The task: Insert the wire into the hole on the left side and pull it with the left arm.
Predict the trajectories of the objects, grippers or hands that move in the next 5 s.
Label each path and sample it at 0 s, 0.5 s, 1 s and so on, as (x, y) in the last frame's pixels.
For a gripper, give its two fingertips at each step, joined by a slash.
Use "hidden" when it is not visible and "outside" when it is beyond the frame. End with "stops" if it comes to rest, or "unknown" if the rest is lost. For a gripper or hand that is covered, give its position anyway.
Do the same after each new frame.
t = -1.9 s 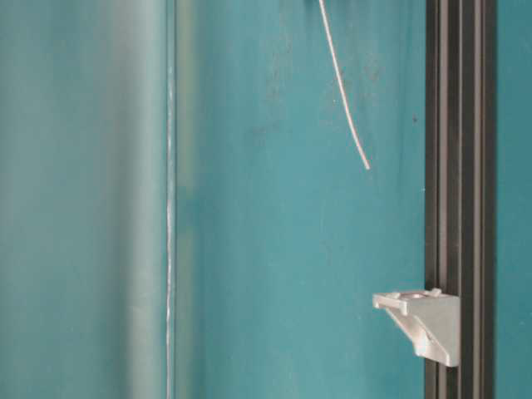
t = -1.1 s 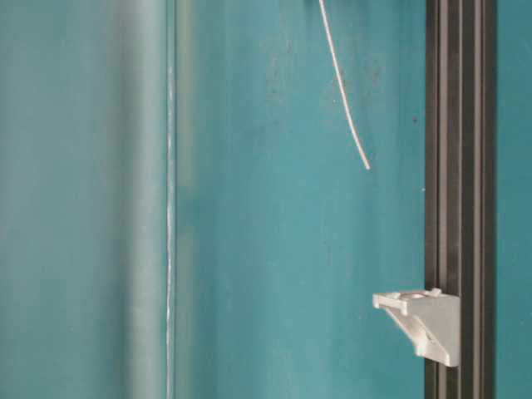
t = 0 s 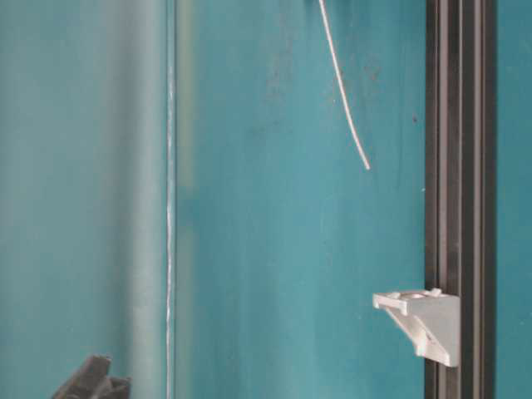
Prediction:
white wire: (341, 86) (341, 86) (341, 86) (341, 86) (340, 86) (322, 86) (257, 81) (181, 75) (193, 60) (260, 63) (356, 87)
left gripper: (104, 359)/(126, 381) (120, 363)/(146, 386) (138, 357)/(166, 378) (140, 356)/(168, 375) (139, 356)/(167, 375) (137, 355)/(164, 373) (129, 356)/(155, 373) (123, 357)/(147, 372) (147, 357)/(170, 377) (232, 366)/(238, 370) (292, 384)/(301, 388)
right gripper: outside (238, 25)/(259, 7) (284, 55)/(313, 41) (305, 81)/(337, 69) (318, 83)/(340, 75) (315, 79)/(322, 75) (250, 64)/(257, 61) (174, 44)/(181, 41) (188, 15)/(196, 13) (256, 8)/(263, 7) (353, 45)/(361, 42)

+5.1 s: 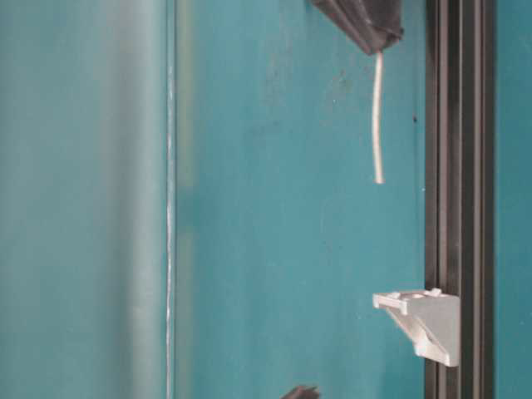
white wire: (377, 92) (397, 99) (406, 100) (415, 106) (422, 110) (423, 118) (422, 133) (421, 149) (422, 161) (425, 174) (428, 189)
left gripper: (304, 388)/(314, 391) (343, 365)/(353, 369) (344, 366)/(354, 369) (345, 366)/(355, 370) (345, 366)/(355, 370) (345, 365)/(355, 369) (344, 364)/(354, 368) (343, 362)/(354, 366) stops
right gripper: (373, 52)/(382, 49) (392, 72)/(402, 70) (402, 77)/(411, 74) (410, 87)/(420, 85) (417, 93)/(426, 91) (417, 105)/(426, 102) (415, 128)/(425, 126) (414, 152)/(423, 150) (414, 172)/(423, 170) (414, 191)/(424, 190) (415, 215)/(425, 214)

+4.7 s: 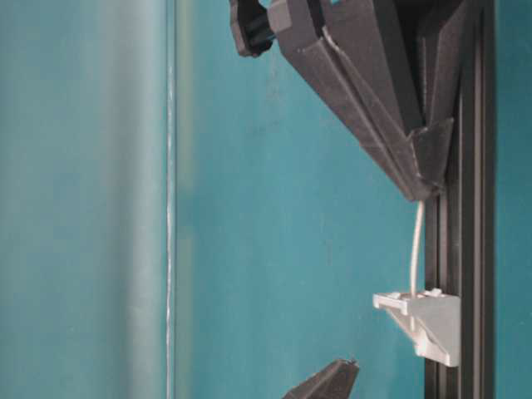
white wire: (426, 179) (429, 196) (432, 211) (437, 222) (441, 226) (441, 226) (441, 226) (441, 227) (443, 230) (447, 234) (448, 233)
left gripper: (343, 362)/(354, 365) (345, 357)/(356, 361) (346, 356)/(357, 360) (346, 356)/(357, 360) (360, 361)/(372, 366) (383, 370)/(395, 375) (407, 380)/(419, 385) (408, 382)/(420, 386) (401, 390)/(413, 393) outside outside
right gripper: (415, 199)/(425, 198) (415, 227)/(425, 226) (415, 254)/(425, 254) (417, 279)/(427, 279) (418, 288)/(428, 288) (418, 288)/(428, 288) (418, 288)/(428, 288) (410, 286)/(431, 288) (371, 266)/(442, 278) (370, 246)/(451, 254) (371, 243)/(452, 252)

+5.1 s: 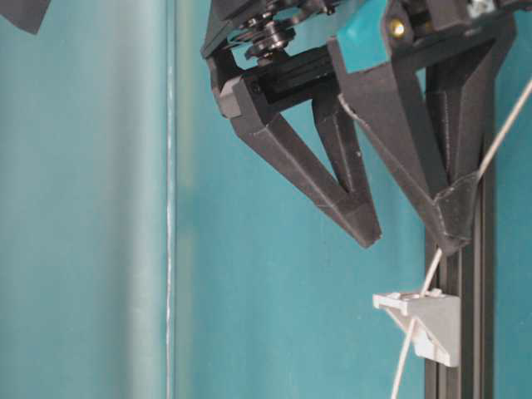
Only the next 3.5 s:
white wire: (448, 233) (447, 235) (441, 222) (439, 205) (445, 220) (448, 244) stops
right gripper: (372, 243)/(452, 251) (372, 243)/(452, 251) (362, 237)/(442, 247) (317, 222)/(386, 232) (260, 211)/(315, 219) (244, 210)/(296, 219) stops

